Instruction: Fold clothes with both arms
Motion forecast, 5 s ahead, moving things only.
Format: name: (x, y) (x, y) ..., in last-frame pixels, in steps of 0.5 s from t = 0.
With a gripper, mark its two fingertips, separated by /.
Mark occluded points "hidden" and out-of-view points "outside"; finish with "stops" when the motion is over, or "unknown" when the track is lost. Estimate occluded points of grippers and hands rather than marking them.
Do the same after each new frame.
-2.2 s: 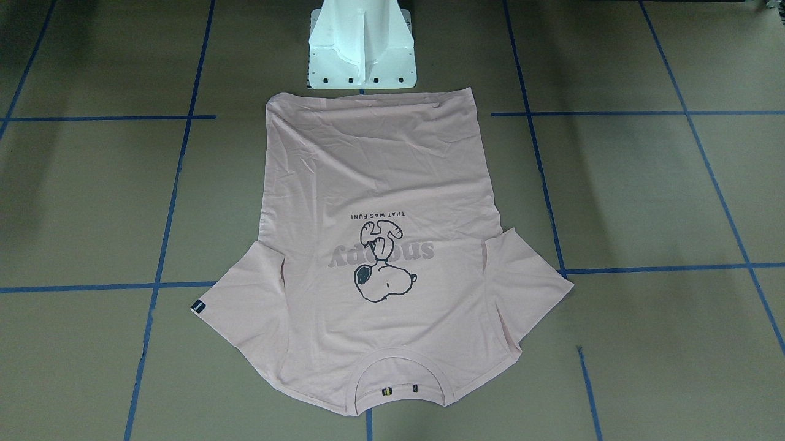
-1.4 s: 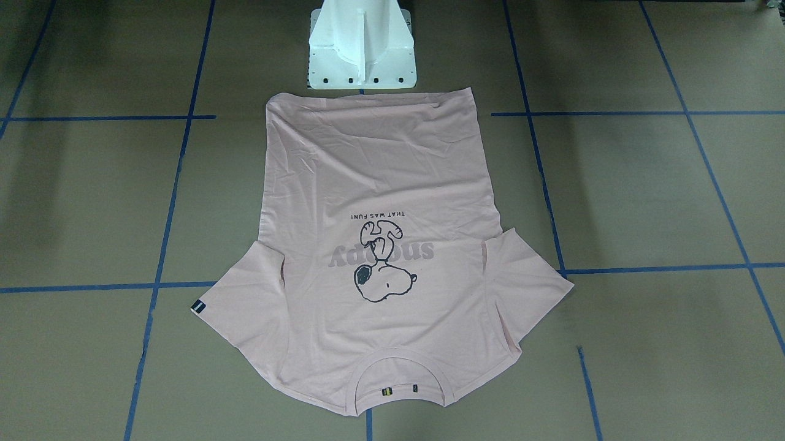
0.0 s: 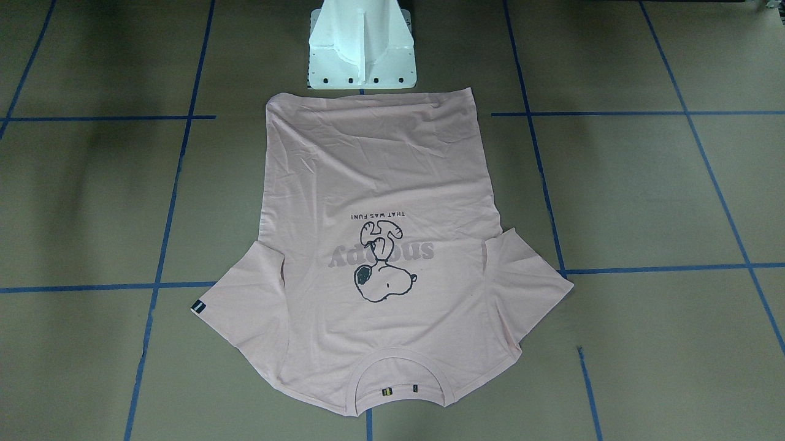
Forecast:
robot's left gripper: outside outside/(770, 209) outside/(768, 209) outside/(768, 209) outside/(768, 209) outside/(768, 209) outside/(768, 209) outside/(768, 209) outside/(768, 209) outside/(768, 209) outside/(744, 214)
robot's right gripper: outside (119, 295)/(66, 302) (203, 317)/(168, 318) (215, 313)/(182, 313) (212, 314)/(184, 314) (213, 314)/(187, 314) (204, 313)/(203, 313) (234, 294)/(233, 294) (293, 297)/(292, 297) (313, 296)/(310, 296) (316, 307)/(272, 307)

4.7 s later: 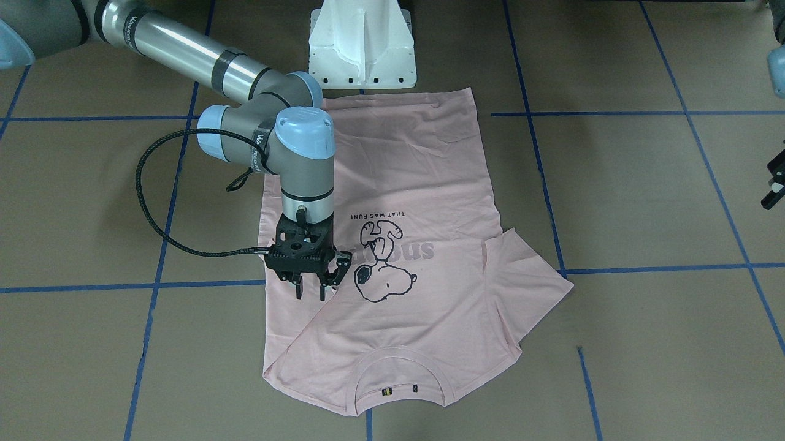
robot's left gripper: outside/(767, 210) (783, 247)/(723, 221) (693, 262)/(651, 251) (620, 279)/(591, 276) (585, 290)/(561, 289) (580, 289)/(557, 288) (578, 289)/(556, 288) (576, 289)/(557, 288) (565, 287)/(564, 287) (560, 278)/(560, 278) (532, 252)/(531, 252)
robot's right gripper: (319, 298)/(303, 297) (303, 312)/(250, 314) (173, 318)/(111, 333) (97, 307)/(35, 329) (94, 306)/(33, 328) (93, 307)/(31, 329) stops

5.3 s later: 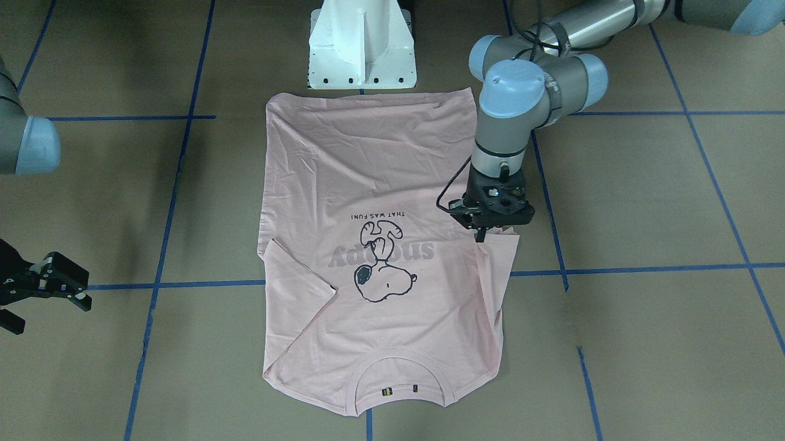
robot's left gripper: (480, 240)/(479, 240) (452, 258)/(452, 258) (441, 271)/(441, 271) (442, 263)/(425, 264) (471, 214)/(424, 209) (494, 168)/(448, 159) (484, 128)/(453, 127) (477, 107)/(458, 108) (482, 102)/(463, 104) (477, 96)/(462, 97) (471, 94)/(464, 94)
robot's right gripper: (88, 307)/(26, 328) (88, 308)/(26, 329) (89, 308)/(27, 329) (105, 300)/(45, 320) (205, 237)/(155, 249) (271, 147)/(230, 152) (284, 100)/(252, 103) (288, 92)/(257, 95) stops

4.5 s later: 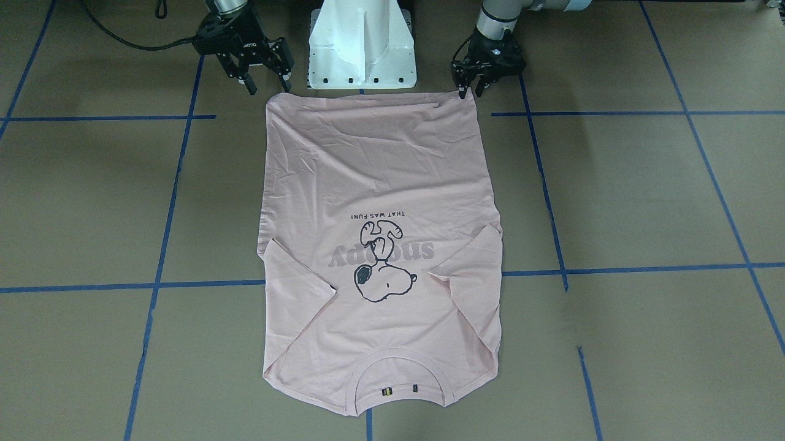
pink Snoopy T-shirt: (380, 250) (380, 250) (380, 250) (380, 250) (380, 250) (380, 250) (380, 229) (380, 203) (379, 176) (381, 205) (385, 235)
robot's left gripper: (477, 95)/(461, 97) (470, 94)/(465, 94) (467, 94)/(467, 94) (464, 91)/(464, 91) (463, 90)/(462, 90) (463, 90)/(462, 90) (461, 87)/(460, 87) (463, 40)/(463, 40) outside (472, 70)/(471, 70) (501, 149)/(501, 149)
robot's right gripper: (288, 92)/(256, 95) (288, 92)/(256, 95) (289, 91)/(258, 94) (284, 93)/(264, 92) (290, 100)/(272, 97) (290, 103)/(276, 100) (282, 105)/(282, 105) (268, 61)/(268, 61) (261, 9)/(261, 9) (280, 61)/(280, 61) (288, 152)/(288, 152)

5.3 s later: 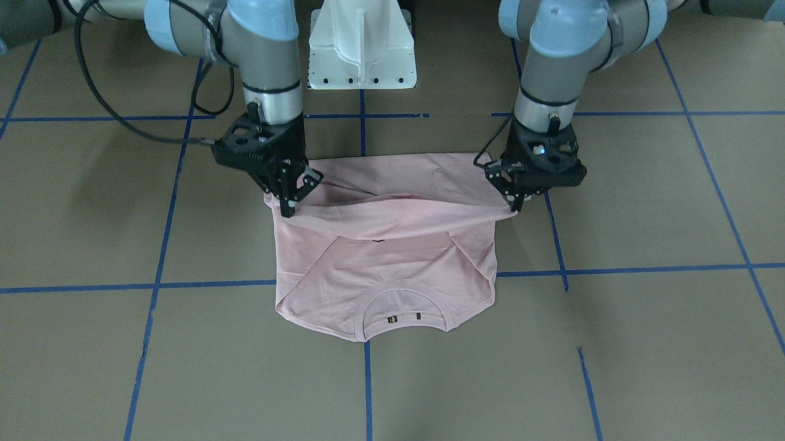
pink Snoopy T-shirt: (388, 241) (387, 244) (386, 247) (385, 250) (385, 250) (385, 250) (387, 251) (391, 253) (395, 254) (428, 274) (456, 296)
robot's left gripper: (514, 208)/(514, 208) (545, 299)/(536, 299) (584, 302)/(537, 295) (569, 253)/(521, 243) (527, 190)/(490, 186) (497, 172)/(470, 170) (490, 167)/(467, 165) (480, 166)/(474, 166) (492, 175)/(492, 175) (563, 246)/(562, 245) (607, 368)/(607, 368)
robot's right gripper: (288, 214)/(288, 213) (265, 325)/(263, 325) (271, 342)/(231, 334) (278, 320)/(228, 314) (278, 315)/(227, 310) stops

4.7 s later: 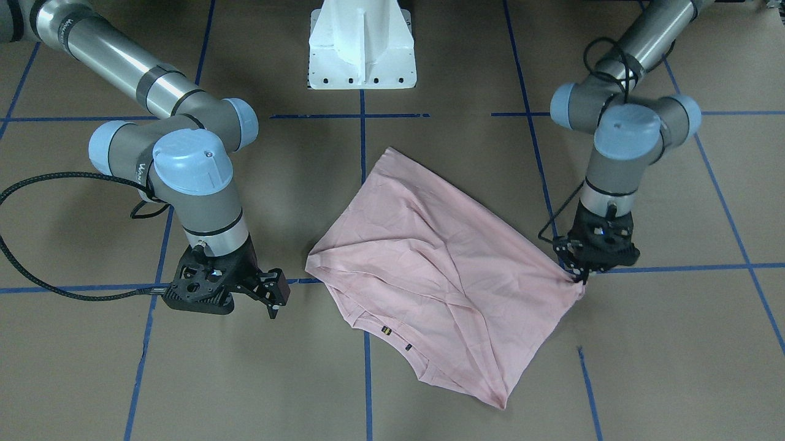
pink Snoopy T-shirt: (442, 282) (463, 303) (484, 324) stops
robot's left gripper: (579, 281)/(579, 281) (615, 396)/(614, 396) (653, 409)/(620, 403) (680, 389)/(620, 374) (679, 386)/(619, 371) (679, 386)/(619, 371) (680, 382)/(621, 367) stops
robot's right gripper: (273, 314)/(223, 308) (277, 311)/(227, 306) (302, 300)/(253, 293) (353, 276)/(322, 270) (389, 249)/(361, 248) (401, 251)/(380, 253) (399, 255)/(379, 258) (397, 254)/(379, 257) (396, 246)/(380, 249) (385, 244)/(384, 244) (365, 233)/(365, 233)

